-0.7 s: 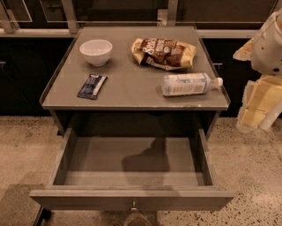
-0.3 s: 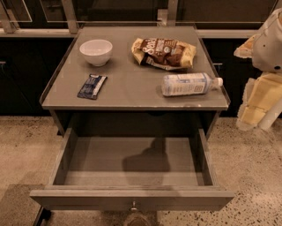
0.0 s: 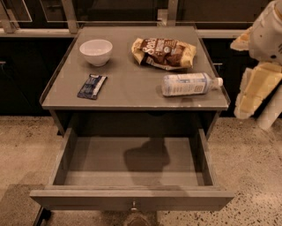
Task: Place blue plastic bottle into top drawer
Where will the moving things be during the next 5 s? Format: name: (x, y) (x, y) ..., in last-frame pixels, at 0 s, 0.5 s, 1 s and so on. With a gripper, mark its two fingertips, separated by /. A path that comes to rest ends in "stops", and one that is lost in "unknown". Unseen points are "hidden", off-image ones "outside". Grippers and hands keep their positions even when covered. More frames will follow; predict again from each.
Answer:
plastic bottle with blue and white label: (190, 84) (190, 84) (190, 84) (190, 84) (187, 82) (181, 79) (179, 78) (177, 79) (176, 80) (165, 76) (170, 75)
robot gripper: (240, 116)/(231, 46) (224, 98)/(216, 42) (211, 93)/(204, 47) (205, 97)/(200, 56) (201, 100)/(197, 65) (197, 103)/(195, 72) (195, 102)/(194, 76) (194, 98)/(194, 78) (193, 94)/(193, 79) (183, 89)/(184, 74) (187, 90)/(187, 76)

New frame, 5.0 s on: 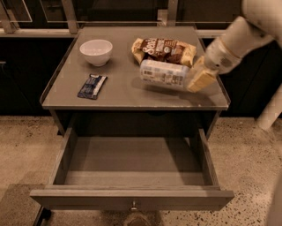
plastic bottle with blue and white label: (170, 75) (167, 67) (170, 77) (177, 95) (189, 110) (194, 127) (194, 135) (193, 137) stops
robot gripper: (187, 90)/(187, 76) (184, 91)/(187, 75) (187, 102)/(192, 86) (193, 118)/(199, 104) (202, 135)/(208, 121) (206, 152)/(211, 141) (205, 159)/(210, 149) (204, 161)/(208, 151) (204, 160)/(208, 151) (203, 161)/(208, 151) (201, 162)/(207, 152)

